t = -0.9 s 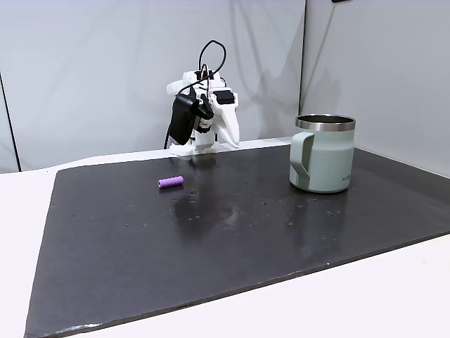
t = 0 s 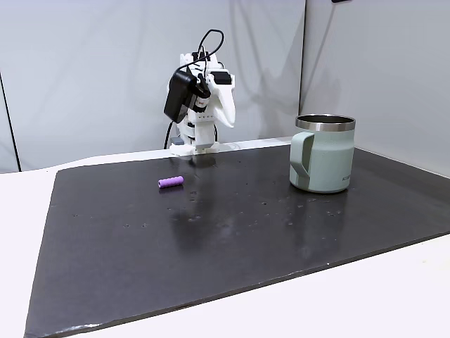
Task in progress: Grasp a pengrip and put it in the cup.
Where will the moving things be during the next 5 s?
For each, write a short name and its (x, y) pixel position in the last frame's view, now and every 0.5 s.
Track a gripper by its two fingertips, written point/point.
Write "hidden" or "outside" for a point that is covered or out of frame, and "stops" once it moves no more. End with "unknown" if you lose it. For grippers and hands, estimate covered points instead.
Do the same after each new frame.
purple pen grip: (171, 182) (171, 182) (171, 182) (171, 182) (171, 182) (171, 182) (171, 182) (171, 182) (166, 181) (157, 175) (169, 147)
white robot gripper: (232, 127)/(229, 126) (211, 109)/(209, 108) (190, 106)/(188, 105) (171, 127)/(167, 127) (152, 149)/(146, 149) (167, 167)/(159, 164) (179, 183)/(170, 176) (182, 186)/(173, 178) (176, 183)/(170, 178) (166, 175)/(163, 171) (181, 149)/(177, 145)

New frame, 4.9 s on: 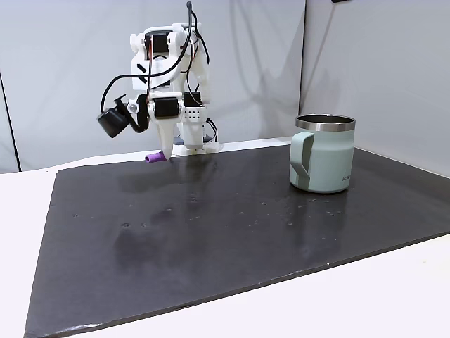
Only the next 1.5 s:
purple pen grip: (157, 157) (220, 105) (291, 80) (318, 79)
white robot gripper: (168, 159)/(165, 155) (231, 108)/(224, 104) (300, 83)/(290, 82) (326, 82)/(316, 82)

